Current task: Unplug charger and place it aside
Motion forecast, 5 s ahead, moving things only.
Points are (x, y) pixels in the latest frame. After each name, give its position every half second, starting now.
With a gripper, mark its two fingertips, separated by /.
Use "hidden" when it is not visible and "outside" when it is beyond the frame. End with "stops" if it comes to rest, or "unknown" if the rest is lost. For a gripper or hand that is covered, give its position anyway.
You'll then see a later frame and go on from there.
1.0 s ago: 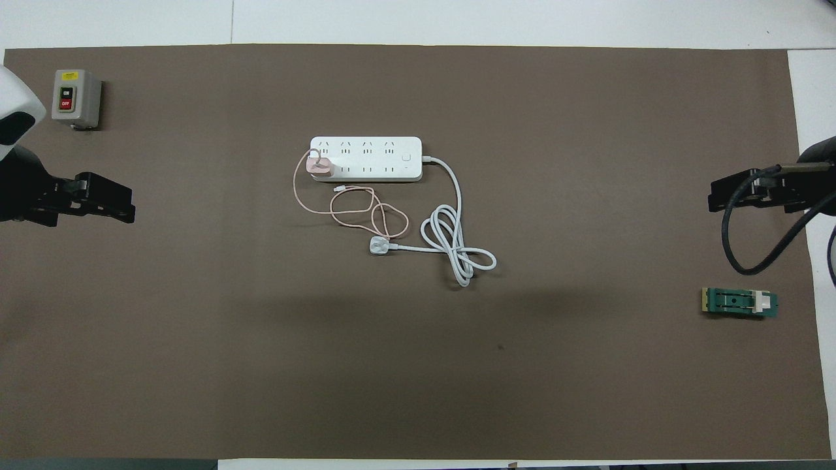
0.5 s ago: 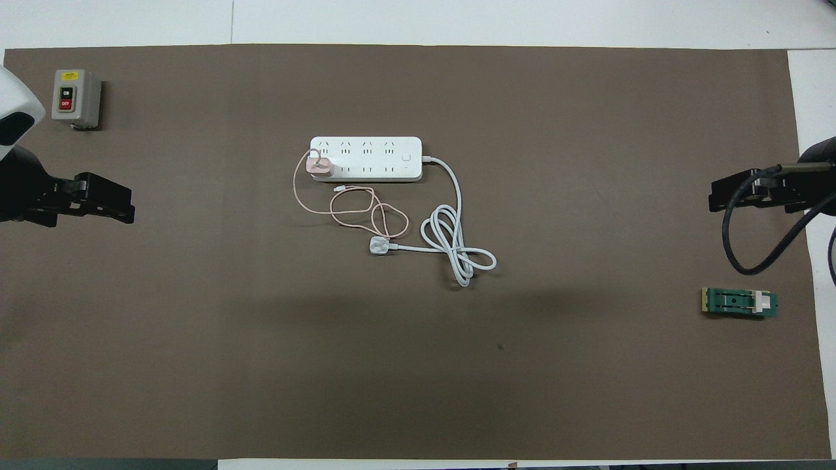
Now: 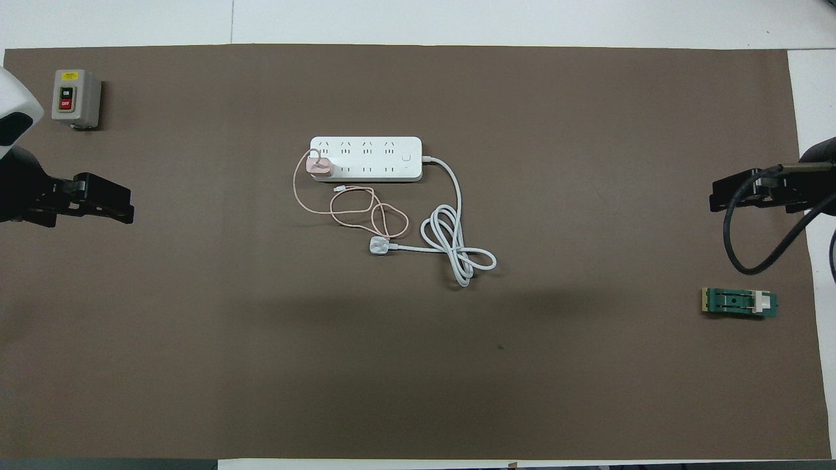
robot's left gripper: (126, 214)/(53, 219) (126, 214)/(52, 219) (126, 214)/(52, 219) (126, 214)/(53, 219) (132, 210)/(59, 221) (187, 185)/(129, 225) (274, 140)/(255, 192) (317, 122)/(320, 169) (315, 131)/(318, 176) (320, 145)/(323, 187) (322, 158)/(323, 174)
robot's right gripper: (787, 204)/(716, 203) (786, 204)/(715, 203) (732, 208)/(669, 192) (616, 203)/(571, 165) (513, 179)/(490, 129) (423, 161)/(418, 112) (394, 170)/(392, 126) (392, 179)/(386, 137) stops

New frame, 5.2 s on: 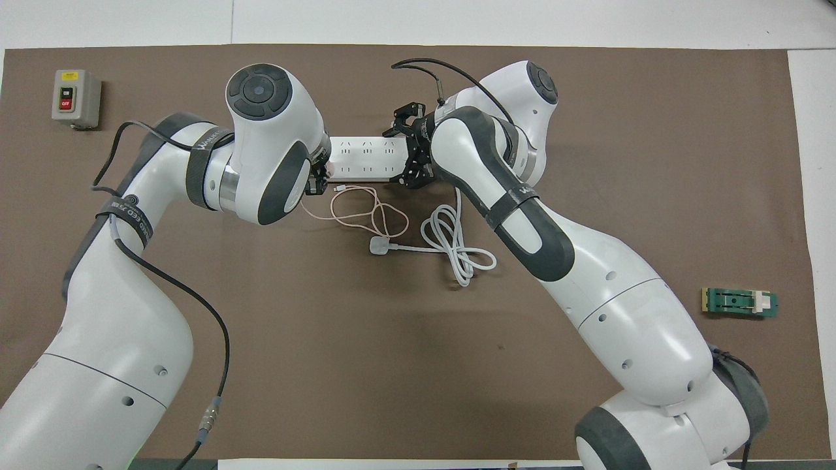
pink charger with cable: (320, 166) hidden (287, 157) (149, 146) (114, 156) (126, 166) (138, 168) stops
robot's left gripper: (322, 158)/(323, 174) (322, 158)/(323, 174) (283, 147)/(283, 164) (152, 137)/(146, 155) (93, 151)/(84, 167) (126, 162)/(115, 182) (141, 142)/(110, 188) (117, 158)/(62, 192) (99, 200)/(26, 215) (109, 211)/(38, 217) (104, 201)/(32, 203)
robot's right gripper: (393, 178)/(386, 137) (393, 178)/(386, 137) (393, 178)/(386, 137) (393, 169)/(386, 124) (460, 143)/(451, 90) (578, 141)/(559, 79) (699, 150)/(653, 102) (795, 146)/(724, 133) (826, 187)/(747, 190) (828, 204)/(752, 206) (827, 208)/(750, 210)

